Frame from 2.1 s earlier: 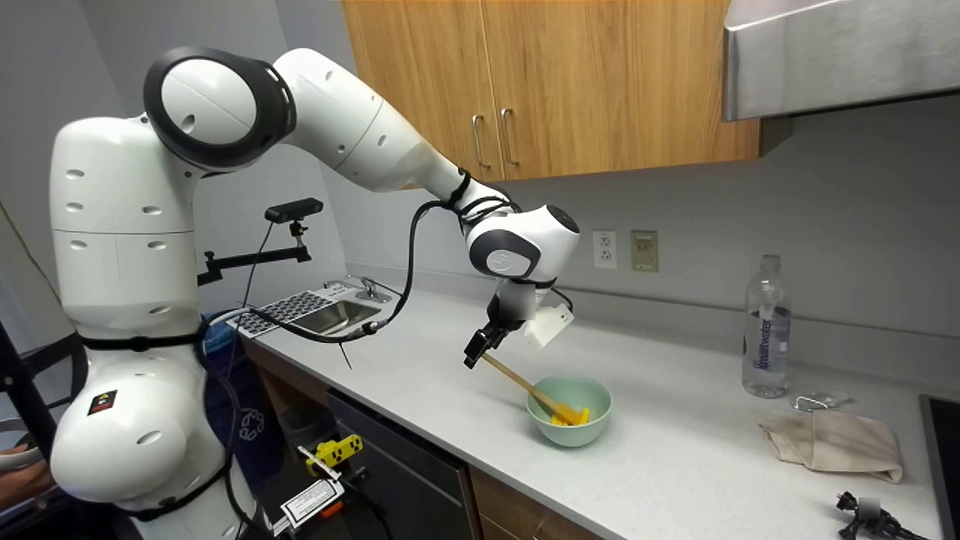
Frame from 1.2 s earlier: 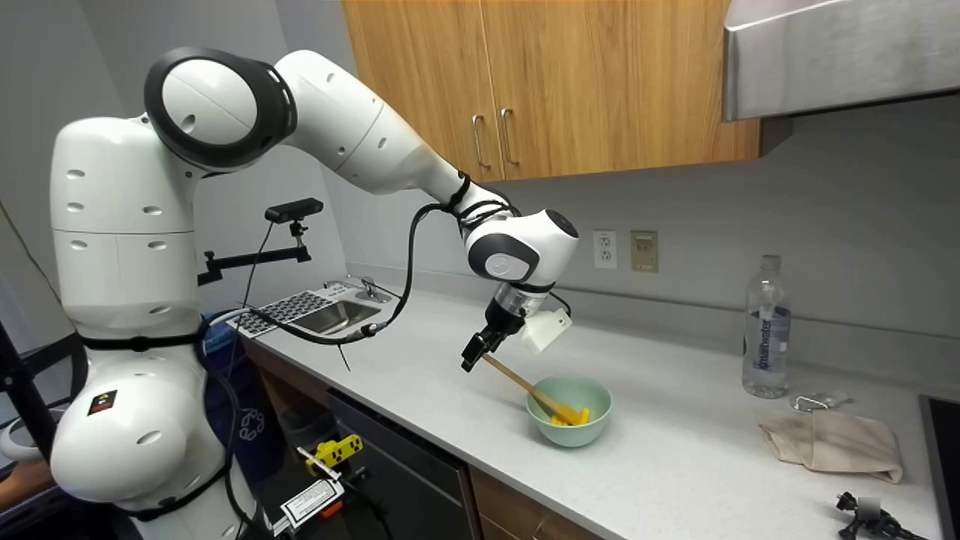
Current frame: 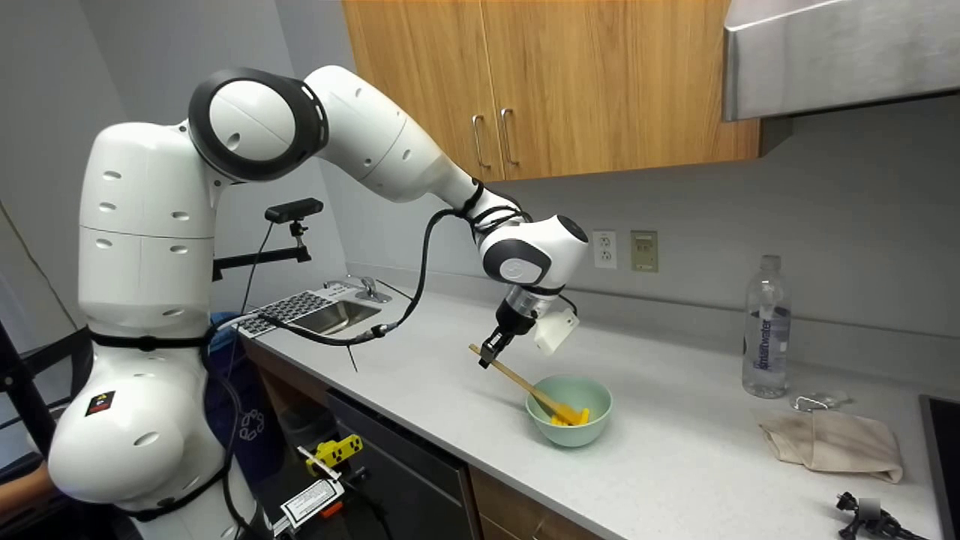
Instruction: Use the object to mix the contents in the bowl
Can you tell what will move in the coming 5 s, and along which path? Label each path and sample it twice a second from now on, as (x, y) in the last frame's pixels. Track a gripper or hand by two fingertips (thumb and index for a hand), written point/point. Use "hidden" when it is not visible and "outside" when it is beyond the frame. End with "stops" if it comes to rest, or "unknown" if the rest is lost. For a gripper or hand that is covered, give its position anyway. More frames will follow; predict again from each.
yellow food pieces: (570, 418) (564, 420) (571, 415) (572, 416) (552, 417) (550, 414) (565, 417) (570, 414) (559, 409) (567, 413) (573, 415)
human hand: outside (45, 415)/(65, 407) (30, 455)/(48, 451) (18, 472)/(39, 468) (26, 435)/(39, 449) (26, 457)/(40, 466) (26, 458)/(41, 466) (27, 444)/(41, 455) (31, 453)/(43, 463) (27, 443)/(43, 454) (24, 434)/(42, 446)
gripper: (489, 361)/(483, 367) (487, 362)/(484, 365) (486, 351)/(483, 355) (493, 349)/(490, 353) (479, 345)/(475, 349) (474, 338)/(470, 342) (494, 349)/(490, 353) (490, 345)/(486, 350) (483, 338)/(479, 342) (510, 352)/(506, 357) (489, 340)/(485, 344)

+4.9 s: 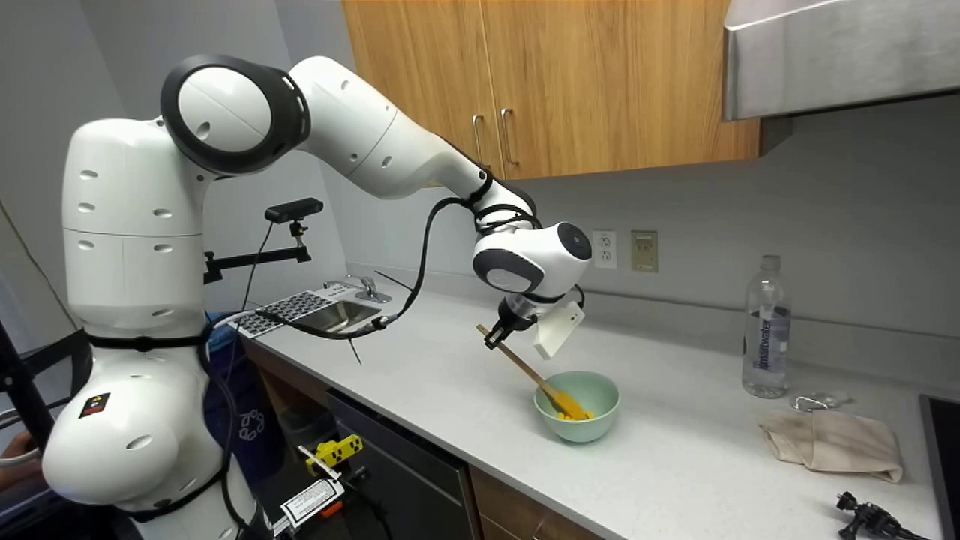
wooden spatula with yellow head: (538, 378) (545, 378) (543, 377) (523, 369) (514, 362) (522, 372) (529, 380) (535, 381) (513, 376) (543, 384) (539, 380)
mint green bowl: (578, 407) (575, 406) (573, 405) (568, 404) (559, 401) (562, 402) (569, 404) (578, 405) (557, 401) (582, 406) (581, 405)
human hand: (24, 435)/(42, 447) (22, 432)/(42, 444) (24, 435)/(43, 445) (32, 451)/(45, 460) (35, 469)/(47, 477) (36, 478)/(48, 487) (33, 463)/(45, 475) (36, 465)/(49, 473) (33, 469)/(46, 477) (27, 441)/(45, 456) (32, 454)/(48, 462)
gripper: (493, 343)/(489, 348) (495, 339)/(492, 343) (501, 345)/(497, 349) (478, 335)/(474, 339) (473, 326)/(469, 331) (482, 336)/(478, 340) (494, 349)/(490, 354) (492, 351)/(489, 356) (473, 345)/(470, 349) (498, 354)/(495, 358) (495, 350)/(491, 354)

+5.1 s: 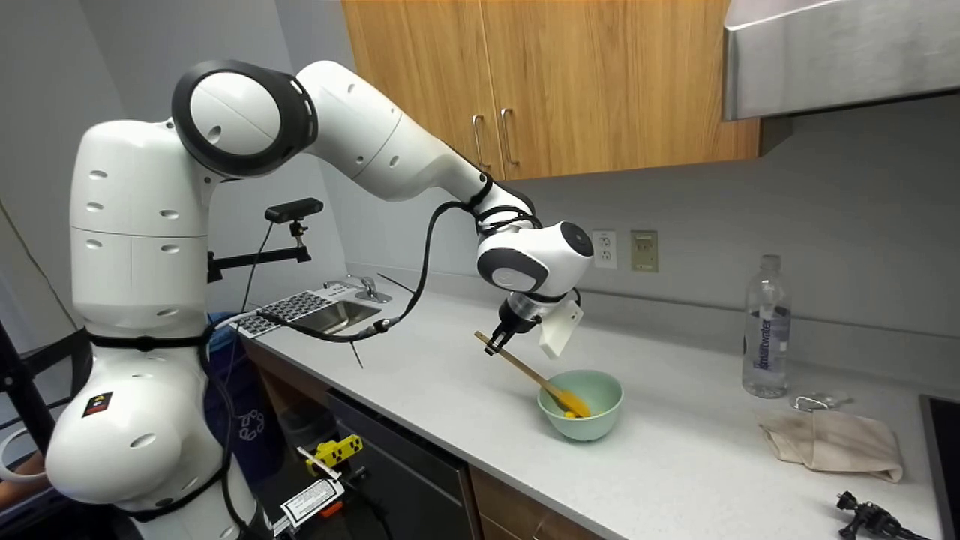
wooden spatula with yellow head: (538, 380) (516, 371) (534, 380) (534, 378) (517, 366) (543, 376) (529, 369) (526, 367) (530, 371) (533, 382) (533, 382)
mint green bowl: (581, 405) (561, 399) (572, 404) (573, 403) (558, 396) (569, 396) stops
yellow food pieces: (578, 413) (556, 410) (570, 414) (570, 413) (550, 407) (565, 407) stops
human hand: (33, 456)/(48, 463) (30, 466)/(44, 473) (29, 463)/(43, 470) (31, 448)/(45, 457) (29, 444)/(44, 455) (30, 440)/(48, 449) (27, 436)/(47, 442) (32, 445)/(48, 452) (32, 446)/(48, 453) (27, 431)/(48, 432) (20, 405)/(47, 386)
gripper: (493, 349)/(489, 354) (474, 337)/(470, 341) (495, 347)/(491, 351) (492, 346)/(488, 351) (477, 331)/(473, 336) (501, 346)/(498, 351) (481, 336)/(478, 341) (485, 336)/(482, 340) (488, 338)/(484, 342) (495, 331)/(479, 348) (498, 323)/(478, 346)

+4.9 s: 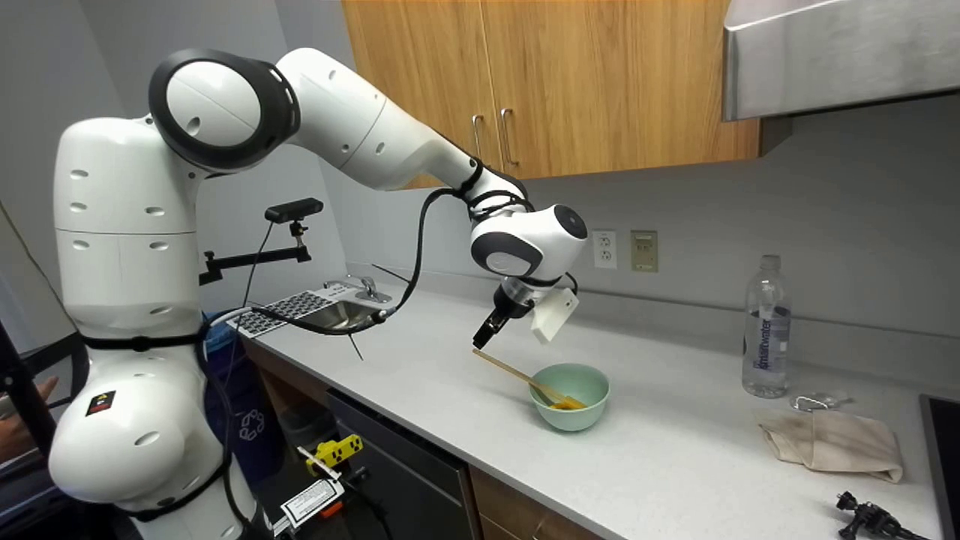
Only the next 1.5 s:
human hand: (26, 405)/(55, 380) (5, 403)/(21, 405) outside outside
gripper: (498, 324)/(478, 347) (499, 325)/(479, 346) (507, 322)/(486, 346) (514, 313)/(495, 340)

